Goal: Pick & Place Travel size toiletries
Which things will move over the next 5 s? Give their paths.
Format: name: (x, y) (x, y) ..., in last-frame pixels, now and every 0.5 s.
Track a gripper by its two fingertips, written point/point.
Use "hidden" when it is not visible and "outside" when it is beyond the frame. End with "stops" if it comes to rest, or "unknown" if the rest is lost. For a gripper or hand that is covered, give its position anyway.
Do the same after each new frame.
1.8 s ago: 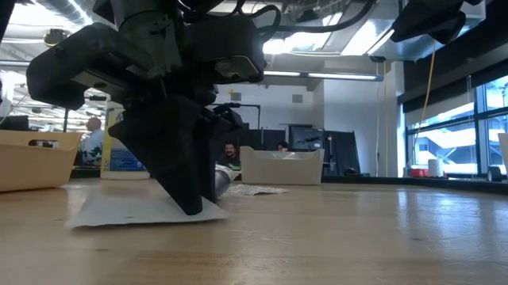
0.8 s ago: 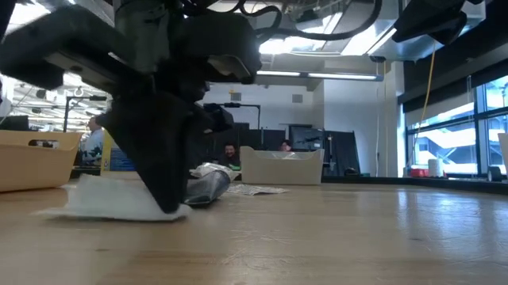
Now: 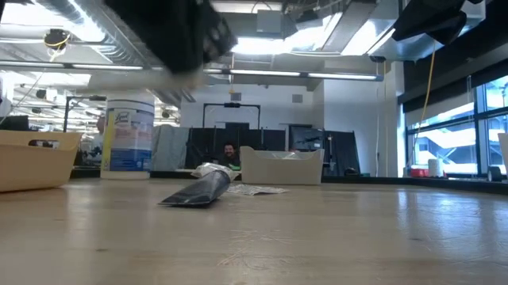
flat white sachet: (143, 80) (143, 17) (83, 36) (19, 75) (9, 108) (12, 134) hidden hidden hidden hidden hidden
robot's left gripper: (192, 88)/(191, 88) (190, 5)/(190, 4) (124, 50)/(124, 50) (65, 93)/(65, 93) (37, 112)/(37, 112) (15, 133)/(15, 133) (16, 136)/(20, 137) (81, 91)/(84, 90) (155, 45)/(156, 39) (180, 47)/(179, 39) (178, 76)/(172, 69)
robot's right gripper: (396, 30)/(394, 39) (396, 29)/(394, 39) (396, 30)/(394, 38) (396, 29)/(394, 39) (396, 30)/(394, 39) (396, 30)/(394, 38) (396, 29)/(394, 39) (396, 30)/(394, 38) (397, 29)/(395, 37) (373, 23)/(372, 33) (364, 24)/(363, 33)

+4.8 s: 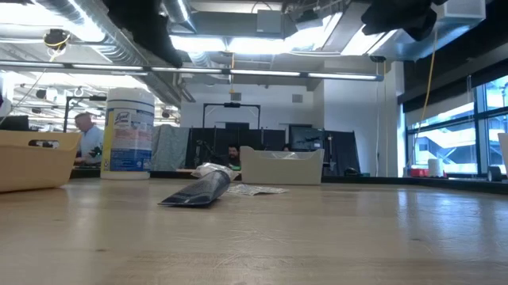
robot's left gripper: (180, 67)/(176, 60) (200, 91)/(200, 86) (203, 138)/(211, 136) (209, 139)/(218, 139) (202, 147)/(211, 147) (208, 143)/(219, 137) (200, 146)/(212, 141) (198, 171)/(211, 167) (209, 172)/(221, 166) (210, 171)/(218, 167) (208, 173)/(210, 172)

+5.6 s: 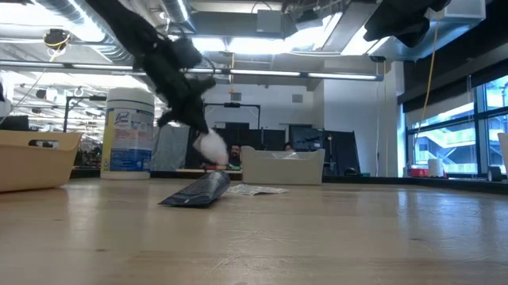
white item in clear plastic wrap: (212, 147) (244, 101) (260, 126) (264, 146) (260, 150) (266, 155) (269, 158) stops
robot's left gripper: (207, 132)/(207, 132) (234, 87)/(234, 87) (253, 109)/(253, 109) (257, 132)/(257, 132) (253, 136)/(253, 135) (256, 124)/(260, 119) (259, 75)/(261, 69) (241, 68)/(243, 64) (215, 59)/(216, 55) (191, 52)/(191, 48) (178, 35)/(175, 29)

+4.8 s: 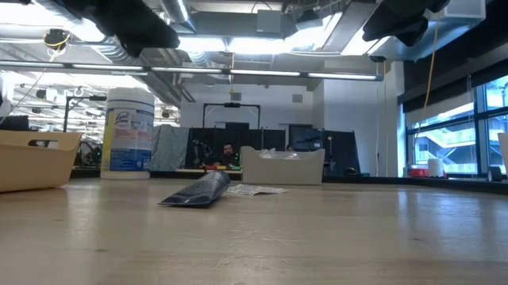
dark toiletry tube: (199, 190) (199, 190) (199, 190) (199, 190) (199, 190) (199, 190) (199, 190) (199, 190) (199, 190) (209, 191) (211, 191)
robot's left gripper: (180, 44)/(178, 39) (178, 33)/(176, 27) (178, 33)/(175, 27) (176, 31)/(173, 24) (195, 66)/(193, 61) (204, 107)/(200, 100) (210, 102)/(210, 87) (219, 108)/(228, 91) (227, 156)/(244, 148) (208, 184)/(226, 181) (220, 173)/(224, 178)
robot's right gripper: (365, 33)/(364, 40) (360, 26)/(359, 33) (349, 47)/(347, 53) (363, 59)/(358, 66) (374, 52)/(370, 56) (374, 52)/(371, 56) (375, 51)/(370, 57) (371, 53)/(369, 56) stops

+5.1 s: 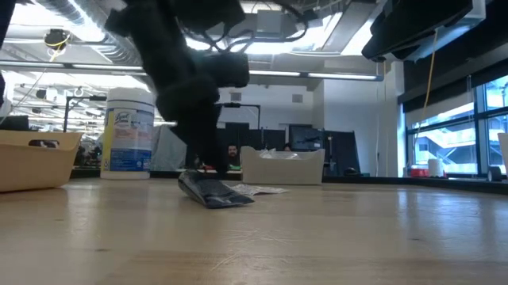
dark toiletry tube: (211, 191) (211, 191) (211, 191) (211, 191) (213, 191) (214, 191) (219, 185) (229, 171) (238, 158) (265, 85) (291, 6)
robot's left gripper: (223, 169)/(225, 173) (204, 151)/(171, 157) (192, 159)/(144, 167) (204, 173)/(162, 183) (205, 193)/(165, 201) (200, 194)/(172, 200) (215, 191)/(192, 198) (219, 191)/(201, 197) (214, 191)/(193, 189) (252, 109)/(230, 85) (272, 31)/outside
robot's right gripper: (368, 54)/(366, 56) (368, 54)/(366, 56) (368, 54)/(366, 56) (367, 53)/(365, 54) (368, 53)/(366, 55) (370, 53)/(368, 54) (369, 51)/(368, 54) (371, 50)/(369, 52) (400, 51)/(399, 51) outside outside

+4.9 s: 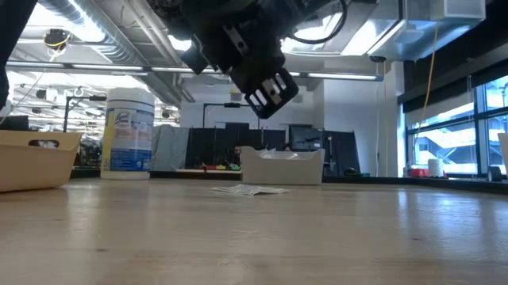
dark toiletry tube: (291, 6) hidden hidden hidden hidden hidden hidden hidden hidden hidden (435, 19)
robot's left gripper: (272, 47)/(251, 13) outside outside (310, 4)/outside outside outside outside outside outside outside (302, 43)/(280, 5)

